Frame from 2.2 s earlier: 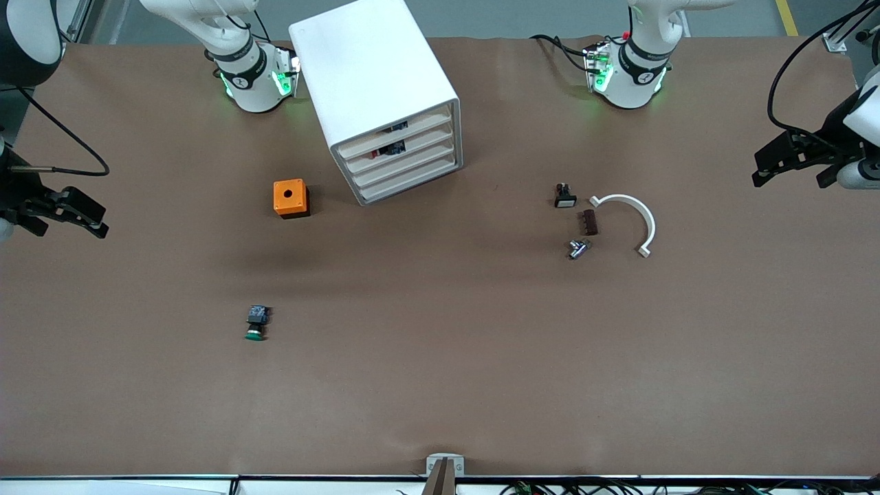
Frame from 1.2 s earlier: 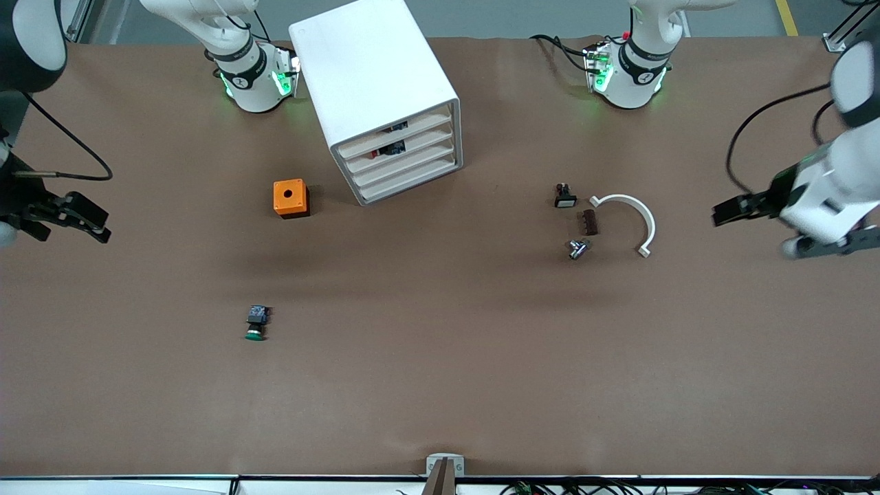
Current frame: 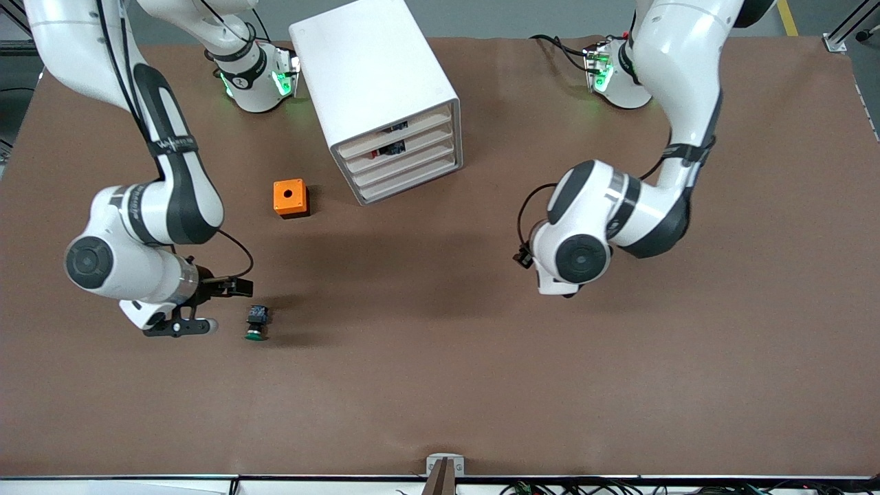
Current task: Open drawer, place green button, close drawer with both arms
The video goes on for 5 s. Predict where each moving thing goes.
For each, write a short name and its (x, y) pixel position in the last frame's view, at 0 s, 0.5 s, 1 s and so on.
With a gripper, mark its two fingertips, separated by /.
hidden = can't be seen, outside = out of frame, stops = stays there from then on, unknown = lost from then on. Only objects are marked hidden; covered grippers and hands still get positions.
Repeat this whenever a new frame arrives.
green button: (257, 323) (257, 323) (257, 324) (255, 325) (252, 329) (248, 326) (242, 317) (236, 299) (249, 281) (301, 252) (356, 223)
white drawer: (392, 139) (392, 139) (392, 139) (392, 139) (392, 139) (392, 139) (392, 139) (392, 139) (396, 147) (406, 167) (415, 184)
robot's left gripper: (524, 246)/(551, 216) (485, 229)/(505, 197) (461, 220)/(471, 187) (444, 205)/(445, 175) (432, 183)/(432, 158) (429, 159)/(430, 140) (429, 149)/(429, 143) (430, 146)/(429, 144) (435, 160)/(435, 158) (447, 185)/(447, 183) (454, 198)/(453, 192)
robot's right gripper: (211, 295)/(249, 292) (235, 308)/(270, 307) (243, 313)/(273, 313) (250, 317)/(265, 317) (248, 322)/(263, 322) (242, 319)/(257, 319) (237, 308)/(253, 310) (231, 286)/(247, 290) (245, 267)/(261, 275) (306, 237)/(320, 249) (364, 209)/(374, 223)

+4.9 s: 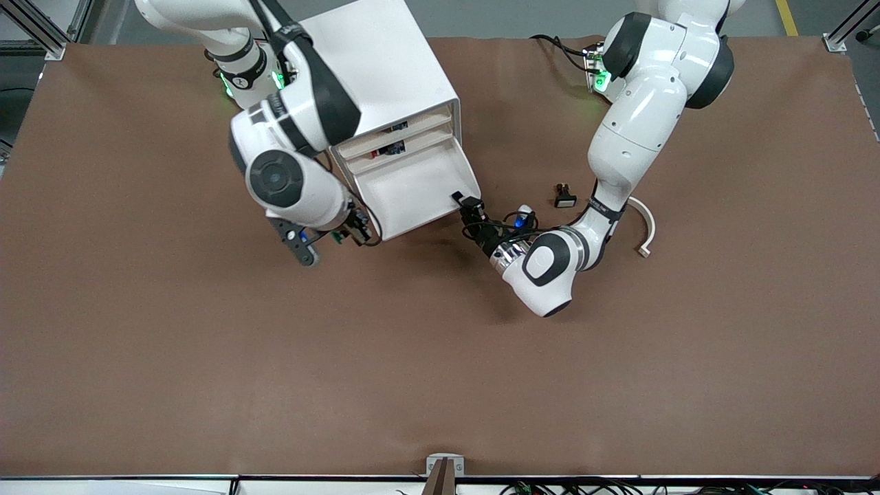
green button: (346, 227) (394, 208) (411, 208) (417, 209) (419, 210) (419, 210) (419, 210) (419, 210) (419, 210) hidden hidden
white drawer: (415, 184) (415, 184) (415, 184) (415, 184) (415, 184) (415, 184) (415, 184) (415, 184) (415, 184) (411, 178) (404, 165)
robot's left gripper: (454, 196)/(453, 193) (451, 208)/(458, 186) (452, 214)/(472, 186) (451, 226)/(478, 199) (457, 250)/(487, 225) (463, 275)/(494, 253) (457, 279)/(491, 263) (428, 261)/(463, 249) (417, 246)/(450, 233) (412, 229)/(445, 216) (401, 215)/(433, 200)
robot's right gripper: (350, 213)/(361, 227) (402, 197)/(409, 211) (418, 196)/(424, 210) (423, 197)/(429, 212) (414, 191)/(426, 224) (340, 201)/(360, 235) (212, 233)/(245, 258) (112, 244)/(156, 249) (50, 234)/(104, 235) (45, 231)/(99, 231) (36, 230)/(93, 230)

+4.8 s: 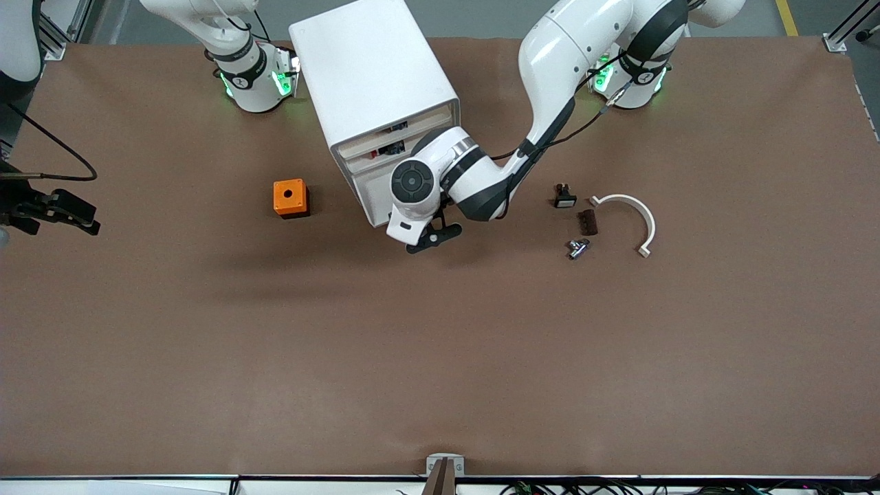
white drawer: (407, 170) (401, 159) (396, 147) (392, 139) stops
robot's left gripper: (405, 221)/(438, 207) (397, 206)/(428, 190) (387, 188)/(417, 170) (387, 187)/(416, 168) (402, 214)/(432, 194) (463, 235)/(500, 213) (572, 207)/(621, 196) (675, 180)/(728, 178) (715, 171)/(765, 171) (753, 161)/(811, 161) (757, 168)/(817, 168)
robot's right gripper: (40, 230)/(96, 230) (34, 230)/(90, 230) (30, 230)/(87, 231) (23, 230)/(81, 231) (11, 229)/(69, 231) (4, 229)/(63, 231) (6, 227)/(65, 229) (21, 226)/(79, 227) (22, 226)/(79, 228) (16, 226)/(74, 228) (15, 226)/(73, 228)

